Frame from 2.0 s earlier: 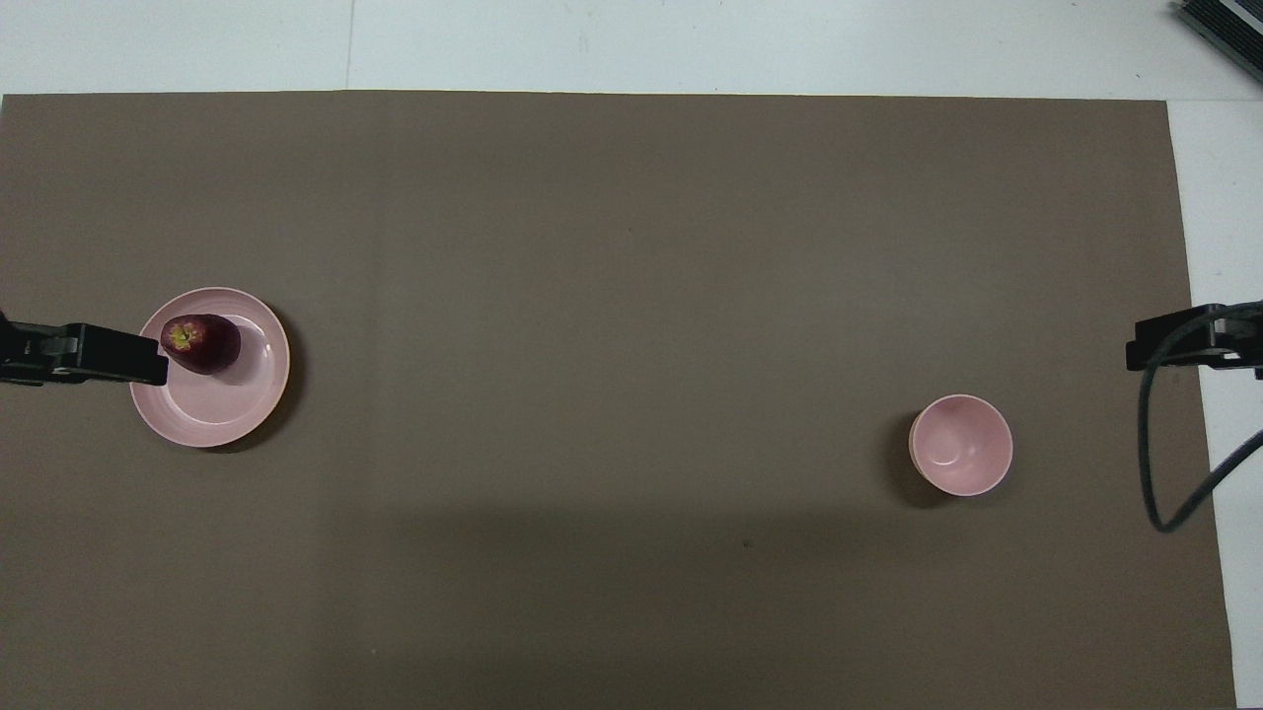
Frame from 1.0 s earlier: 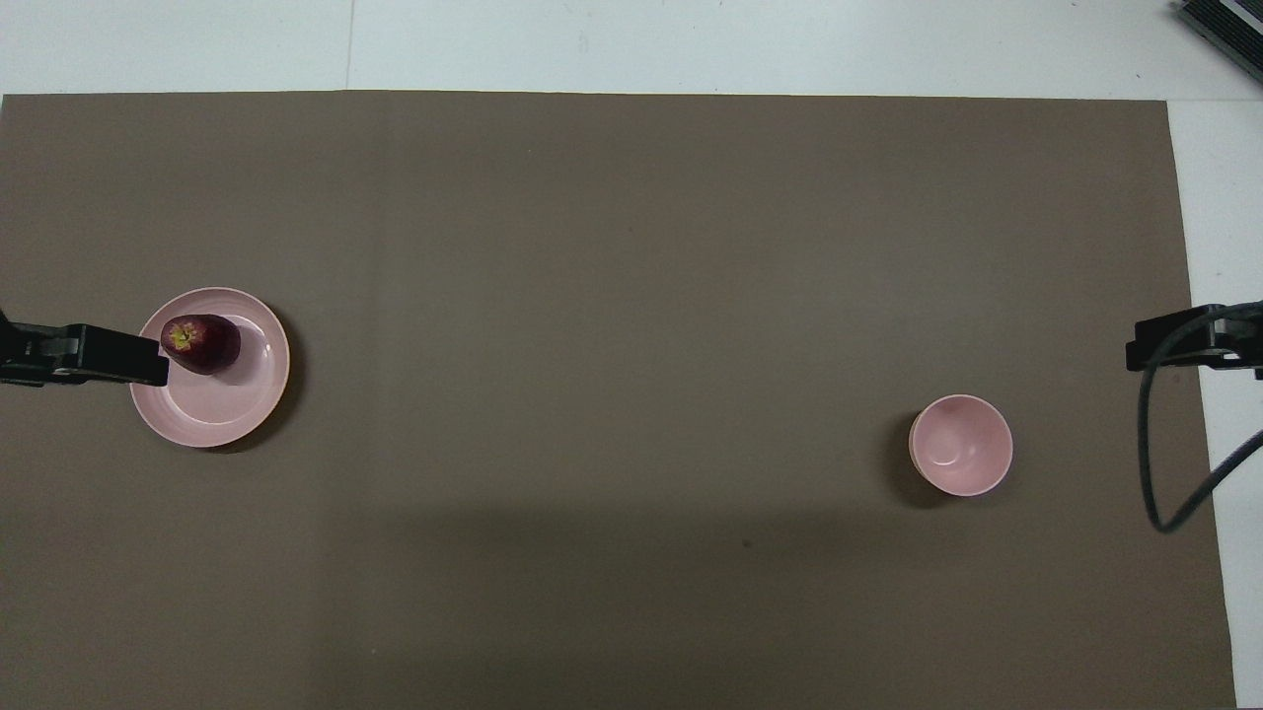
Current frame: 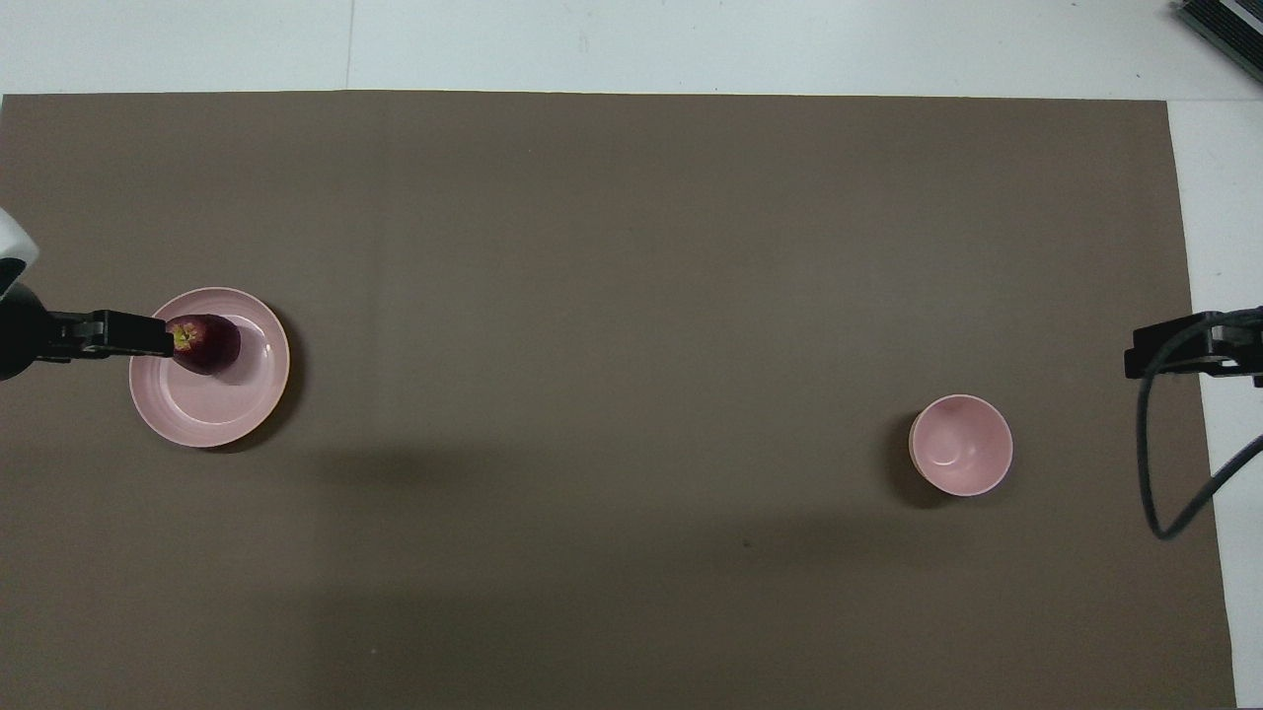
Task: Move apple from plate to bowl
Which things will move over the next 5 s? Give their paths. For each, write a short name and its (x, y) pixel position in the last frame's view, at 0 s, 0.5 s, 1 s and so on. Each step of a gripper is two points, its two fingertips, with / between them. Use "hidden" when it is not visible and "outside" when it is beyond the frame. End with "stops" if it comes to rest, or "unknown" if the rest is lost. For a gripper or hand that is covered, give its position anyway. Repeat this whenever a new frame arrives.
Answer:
dark red apple: (199, 343) (199, 343) (199, 343) (199, 343) (201, 343) (203, 341) (213, 315) (249, 308) (347, 311) (442, 336) (501, 344)
robot's left gripper: (166, 344)/(68, 351) (166, 321)/(80, 328) (207, 312)/(131, 316) (225, 318)/(153, 323) (237, 332)/(167, 335) (226, 334)/(176, 331) (231, 300)/(184, 302) (266, 287)/(221, 301) (363, 283)/(319, 311) (460, 304)/(414, 339) (521, 305)/(478, 346)
robot's right gripper: (1257, 372)/(1136, 364) (1254, 373)/(1134, 366) (1228, 373)/(1111, 369) (1099, 381)/(1002, 381) (1023, 399)/(931, 401) (874, 416)/(786, 412) (748, 440)/(676, 397) (648, 430)/(602, 357) (604, 410)/(579, 323) (577, 421)/(556, 331) (561, 419)/(547, 328)

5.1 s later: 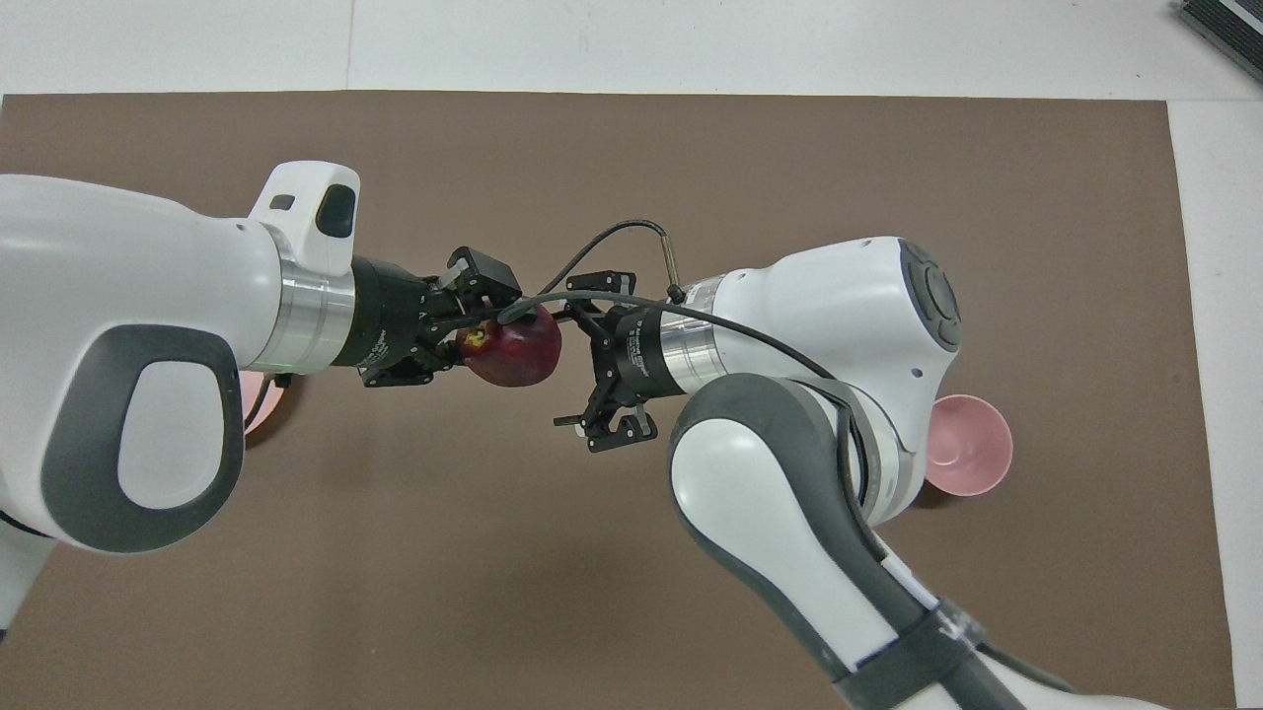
dark red apple: (509, 345) (522, 361) (527, 367) (525, 367) (524, 366) (534, 366) (589, 376) (697, 380) (808, 373) (911, 359) (962, 388)
robot's left gripper: (526, 308)/(483, 349) (546, 332)/(500, 371) (546, 333)/(500, 372) (545, 332)/(499, 372) (545, 332)/(498, 374) (514, 327)/(436, 379) (310, 323)/(212, 354) (193, 357)/(79, 355) (194, 377)/(81, 376) (196, 384)/(83, 383) (209, 367)/(100, 369)
robot's right gripper: (563, 417)/(550, 325) (595, 401)/(585, 311) (565, 413)/(552, 320) (546, 407)/(535, 329) (545, 405)/(533, 331) (556, 401)/(537, 334) (606, 388)/(568, 330) (725, 370)/(669, 342) (833, 354)/(773, 333) (946, 324)/(887, 317) (989, 370)/(933, 367)

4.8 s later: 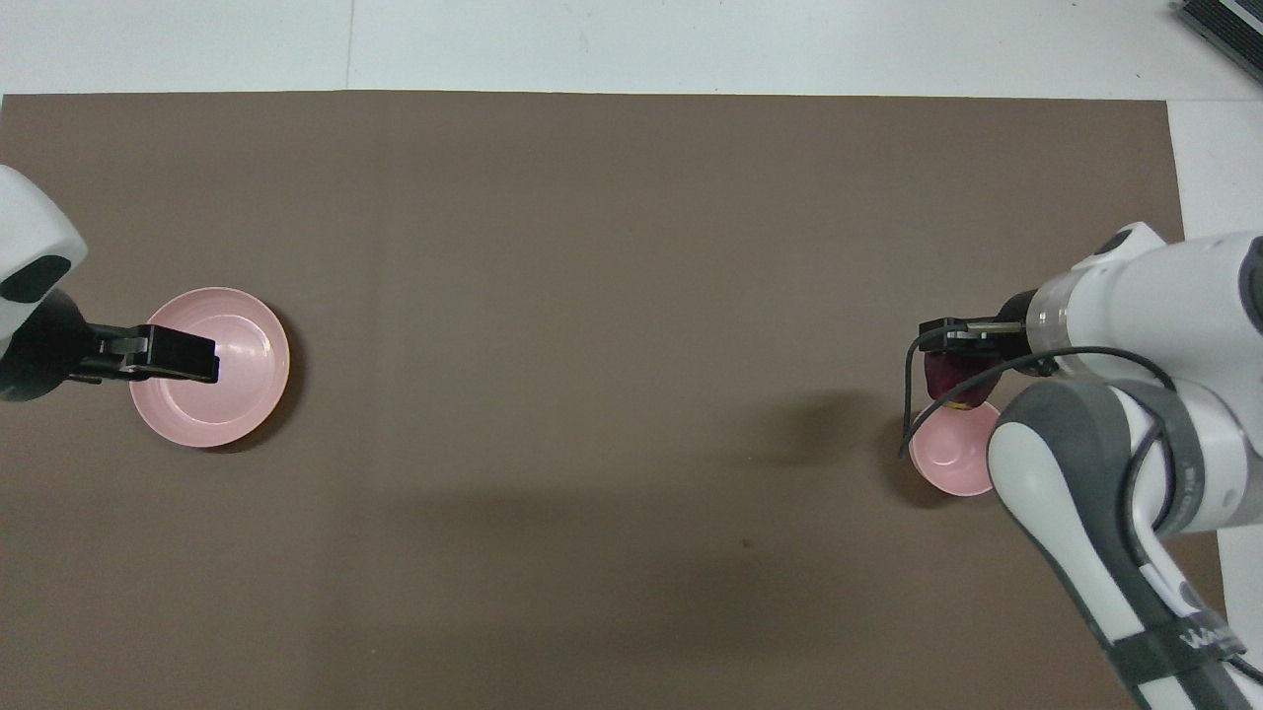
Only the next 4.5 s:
dark red apple: (961, 371) (965, 428) (961, 443) stops
robot's right gripper: (987, 345)/(930, 343) (990, 403)/(936, 400) (985, 431)/(932, 427) (1049, 410)/(968, 405) (1142, 381)/(1044, 375) (1231, 384)/(1114, 378) (1227, 358)/(1112, 351) (1232, 346)/(1117, 339) stops

